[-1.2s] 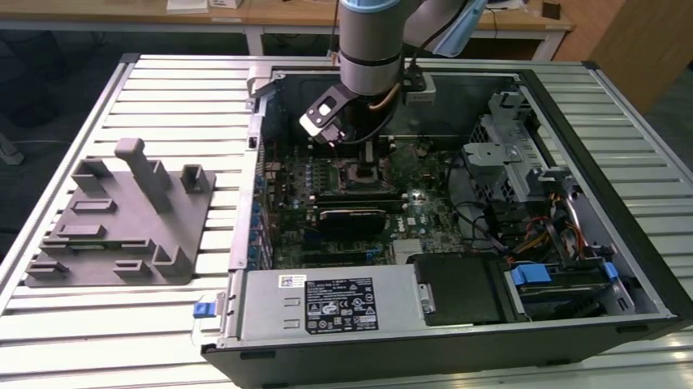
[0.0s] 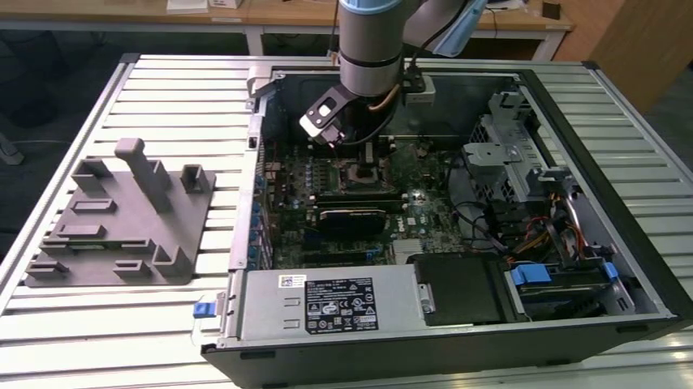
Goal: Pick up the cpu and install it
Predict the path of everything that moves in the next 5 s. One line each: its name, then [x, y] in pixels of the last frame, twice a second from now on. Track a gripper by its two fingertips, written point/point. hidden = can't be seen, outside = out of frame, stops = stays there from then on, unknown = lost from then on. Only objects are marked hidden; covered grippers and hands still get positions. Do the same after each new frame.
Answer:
gripper: [363, 174]/[363, 174] [363, 173]/[363, 173] [364, 168]/[364, 168] [365, 161]/[365, 161] [366, 155]/[366, 155] [366, 154]/[366, 154] [366, 154]/[366, 154] [366, 154]/[366, 153] [366, 151]/[366, 150] [367, 147]/[367, 146] [367, 145]/[367, 145]

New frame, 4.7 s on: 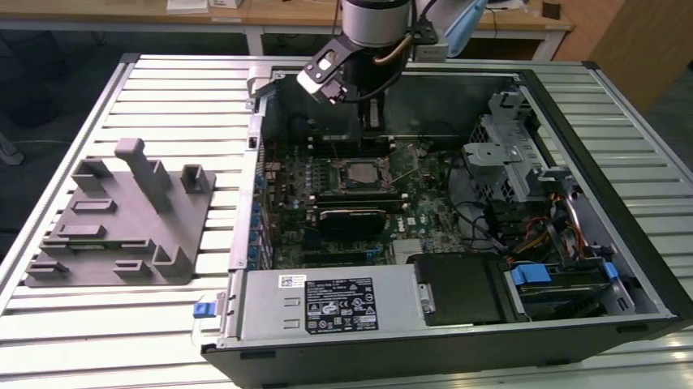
gripper: [367, 146]/[367, 145] [367, 144]/[367, 144] [367, 144]/[367, 144] [368, 144]/[368, 144] [371, 144]/[371, 144] [374, 144]/[374, 144] [376, 144]/[376, 144] [379, 144]/[379, 144] [383, 144]/[383, 144] [387, 144]/[387, 143] [391, 143]/[391, 143]

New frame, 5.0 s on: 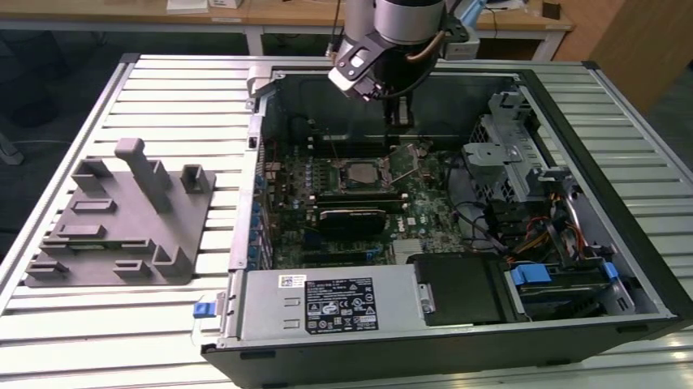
gripper: [391, 143]/[391, 143] [394, 143]/[394, 143] [399, 143]/[399, 142] [403, 142]/[403, 142] [408, 142]/[408, 141] [413, 141]/[413, 141] [417, 141]/[417, 141] [422, 141]/[422, 140] [424, 141]/[424, 141] stops

